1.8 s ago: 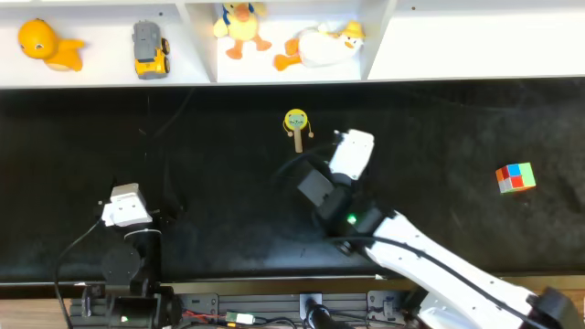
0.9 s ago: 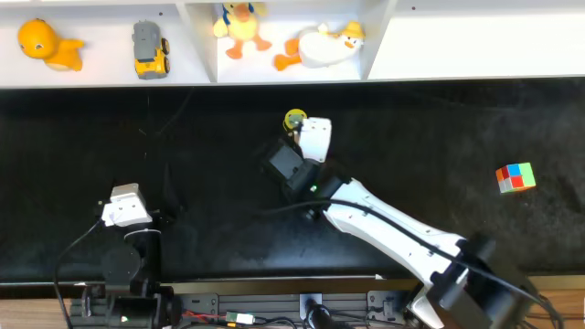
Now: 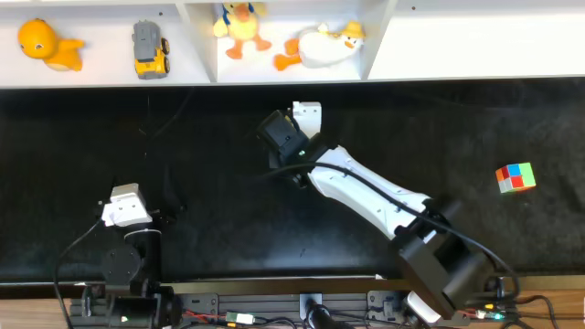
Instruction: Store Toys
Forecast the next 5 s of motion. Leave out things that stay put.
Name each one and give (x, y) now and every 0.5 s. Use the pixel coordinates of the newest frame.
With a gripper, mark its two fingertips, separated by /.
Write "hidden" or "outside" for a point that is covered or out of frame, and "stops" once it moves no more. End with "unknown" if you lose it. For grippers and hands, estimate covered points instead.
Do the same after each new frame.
robot's right gripper: (284, 151)/(327, 150) (280, 148)/(322, 146) (279, 151)/(320, 147) (287, 149)/(311, 147) (297, 148)/(301, 148) (302, 154)/(307, 153) (327, 168)/(332, 168) (372, 185)/(378, 185) (412, 168)/(417, 169) (434, 132)/(439, 133) (428, 89)/(434, 89)

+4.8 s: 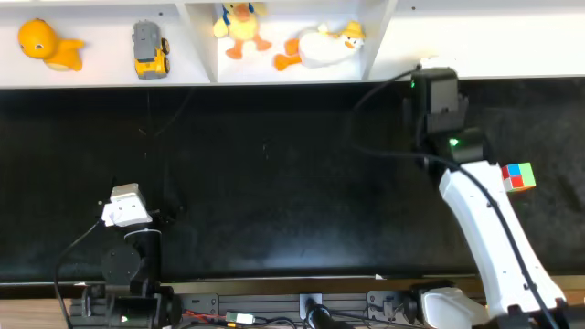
robot's right gripper: (429, 109)/(435, 108) (425, 78)/(430, 77) (418, 71)/(424, 70) (412, 63)/(417, 63) (408, 60)/(413, 59) (401, 60)/(416, 57) (397, 77)/(422, 72) (405, 108)/(454, 100) (421, 170)/(473, 170) (415, 175)/(466, 176) (413, 173)/(463, 172)

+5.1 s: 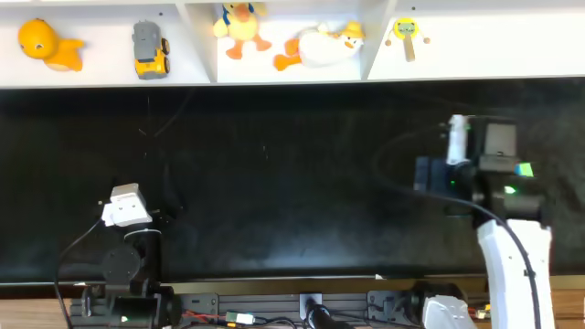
robot's right gripper: (418, 174)/(468, 172) (471, 195)/(523, 196) (491, 223)/(543, 223) (525, 229)/(581, 230) (522, 219)/(571, 212) (510, 184)/(557, 174) (503, 177)/(547, 176) (502, 180)/(545, 180) (498, 182)/(540, 181) (499, 185)/(542, 181) (497, 183)/(538, 178)

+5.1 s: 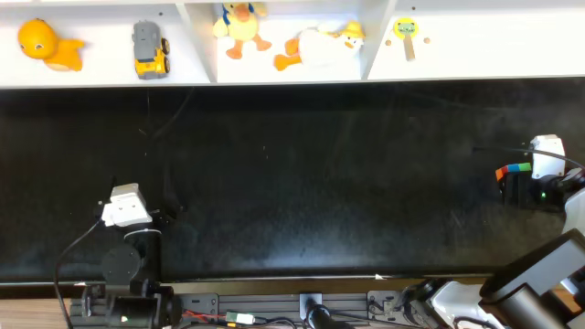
multicolored puzzle cube: (516, 177) (516, 177) (516, 177) (517, 177) (528, 164) (537, 114) (530, 80) (521, 57) (505, 46) stops
robot's right gripper: (499, 183)/(536, 178) (499, 183)/(535, 180) (498, 184)/(530, 182) (503, 184)/(525, 182) (521, 172)/(545, 170) (522, 126)/(548, 120) (517, 87)/(543, 80) (509, 64)/(533, 58) (493, 52)/(517, 46) (494, 45)/(518, 40) (487, 52)/(510, 47)

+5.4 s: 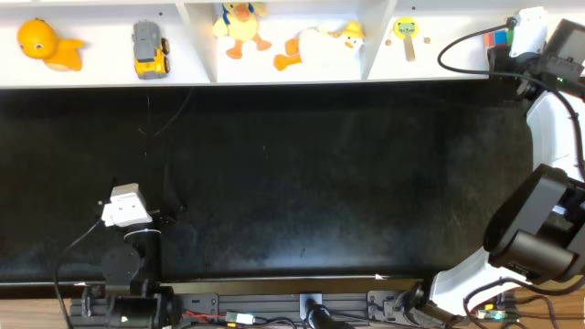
robot's right gripper: (489, 53)/(512, 49) (490, 53)/(514, 50) (486, 54)/(517, 50) (478, 60)/(523, 55) (472, 74)/(518, 69) (458, 94)/(506, 87) (395, 114)/(441, 96) (394, 146)/(443, 138) (392, 161)/(440, 157) (385, 175)/(431, 167) (396, 168)/(445, 164)

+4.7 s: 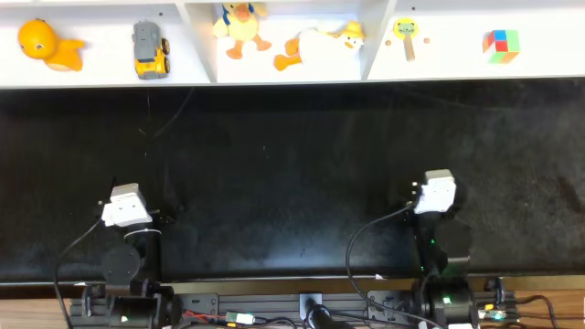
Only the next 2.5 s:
robot's right gripper: (389, 173)/(436, 167) (396, 167)/(446, 162) (400, 165)/(450, 162) (411, 163)/(462, 163) (401, 165)/(452, 162) (401, 165)/(452, 162)

